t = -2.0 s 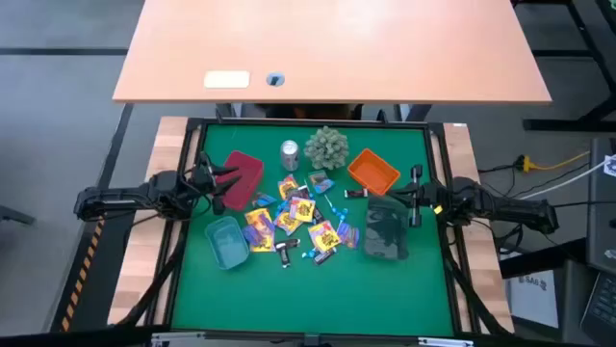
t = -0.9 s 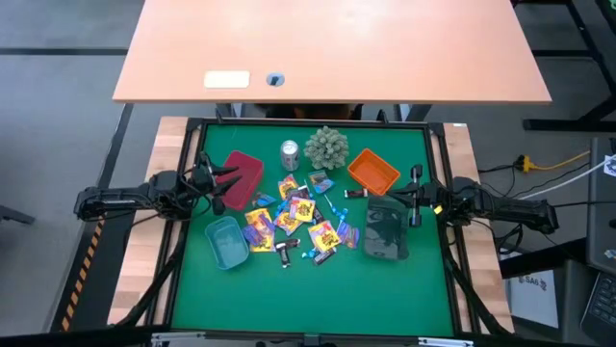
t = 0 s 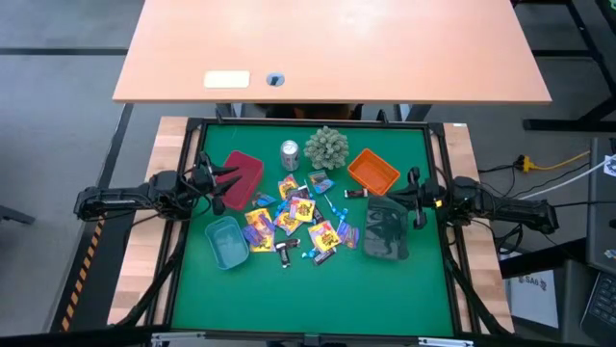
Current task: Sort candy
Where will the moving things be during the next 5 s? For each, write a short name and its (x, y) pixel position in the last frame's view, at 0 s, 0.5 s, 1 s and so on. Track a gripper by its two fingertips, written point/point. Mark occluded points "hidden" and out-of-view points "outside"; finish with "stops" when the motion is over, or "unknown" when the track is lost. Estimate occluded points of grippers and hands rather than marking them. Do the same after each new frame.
robot's right gripper: (387, 195)/(387, 195) (393, 189)/(392, 186) (410, 182)/(405, 170) (376, 188)/(374, 175) (346, 198)/(345, 186) (328, 204)/(330, 193) (329, 198)/(333, 187) (329, 203)/(334, 193) stops

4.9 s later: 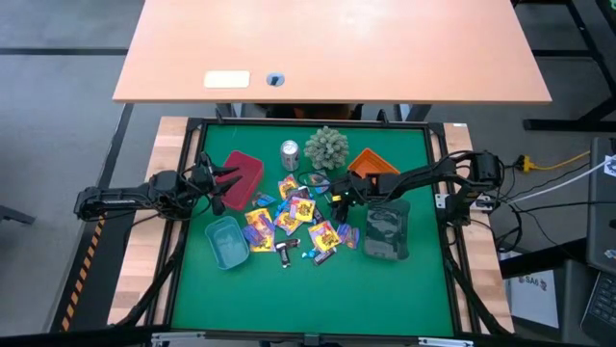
blue lollipop: (331, 204) (331, 204) hidden hidden hidden hidden hidden hidden hidden (343, 190) hidden
robot's right gripper: (328, 204)/(333, 194) (327, 208)/(332, 197) (327, 205)/(332, 195) (327, 204)/(332, 193) (325, 207)/(331, 197) (327, 207)/(331, 199) (328, 210)/(328, 209) (329, 210)/(329, 210) (329, 206)/(329, 206) (346, 200)/(346, 200) (362, 185)/(362, 185)

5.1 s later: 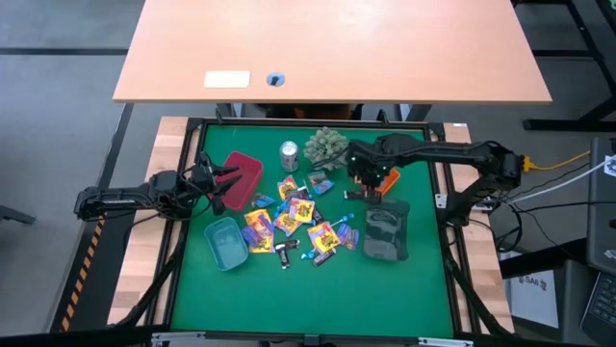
robot's right gripper: (365, 182)/(365, 182) (369, 175)/(369, 175) (370, 172)/(370, 172) (370, 174)/(371, 168) (369, 175)/(371, 168) (353, 183)/(355, 176) (340, 202)/(340, 194) (337, 210)/(336, 196) (339, 208)/(338, 194) (345, 203)/(346, 189) (349, 201)/(349, 187)

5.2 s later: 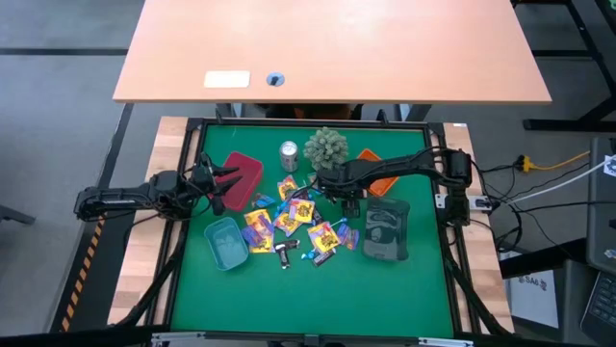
brown mini chocolate bar: (356, 194) (356, 194) (355, 193) (346, 197) (357, 202) (372, 208) (387, 214) hidden hidden hidden hidden
robot's left gripper: (239, 170)/(241, 177) (239, 170)/(241, 177) (239, 170)/(241, 177) (239, 170)/(241, 177) (239, 170)/(241, 177) (239, 170)/(241, 177) (239, 169)/(241, 176) (236, 165)/(237, 172) (225, 162)/(225, 169) (233, 158)/(234, 166) (267, 166)/(268, 173)
robot's right gripper: (349, 202)/(349, 188) (349, 202)/(349, 195) (348, 202)/(347, 197) (332, 207)/(332, 203) (351, 220)/(350, 215) (376, 232)/(375, 227) (382, 227)/(381, 222) (381, 229)/(381, 217) (382, 230)/(382, 216) (375, 220)/(374, 206) (361, 219)/(360, 204)

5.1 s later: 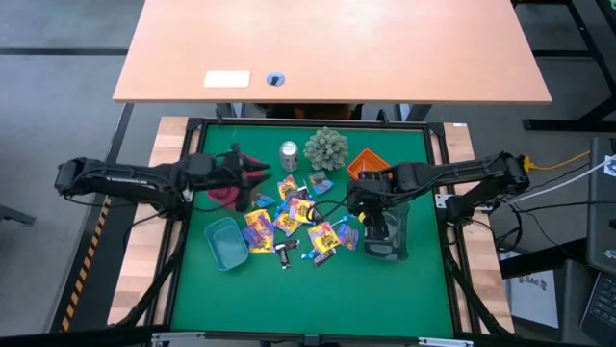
blue candy packet: (264, 200) (264, 200) (264, 200) hidden hidden hidden (269, 195) (264, 178) (257, 177) (251, 176) (244, 174)
robot's left gripper: (272, 169)/(273, 176) (279, 189)/(279, 196) (276, 199)/(276, 205) (272, 199)/(273, 205) (272, 202)/(272, 204) (273, 204)/(273, 204) (277, 199)/(277, 199) (271, 179)/(271, 179) (250, 169)/(250, 169) (248, 166)/(248, 166) (245, 162)/(250, 169)

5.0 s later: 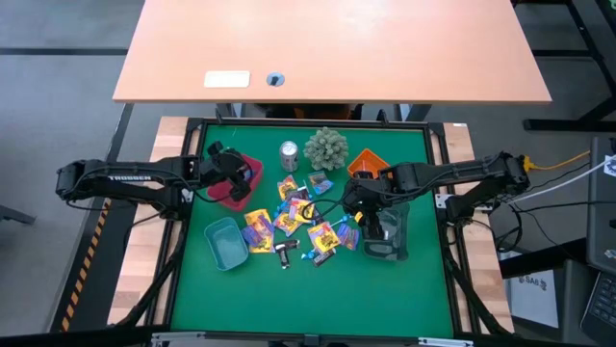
blue lollipop: (343, 220) (343, 220) hidden hidden hidden hidden hidden hidden hidden hidden (349, 185)
robot's left gripper: (245, 162)/(250, 169) (249, 167)/(253, 177) (251, 166)/(256, 176) (251, 166)/(256, 176) (251, 167)/(256, 176) (251, 166)/(256, 176) (251, 166)/(256, 176) (251, 166)/(256, 176) (251, 166)/(256, 176) (258, 170)/(262, 180) (262, 182)/(264, 192)
robot's right gripper: (353, 220)/(352, 205) (345, 222)/(343, 207) (339, 228)/(338, 214) (336, 232)/(334, 218) (335, 230)/(333, 217) (335, 230)/(334, 217) (335, 227)/(334, 222) (335, 225)/(335, 224) (337, 225)/(337, 224) (344, 203)/(344, 202) (355, 170)/(355, 169)

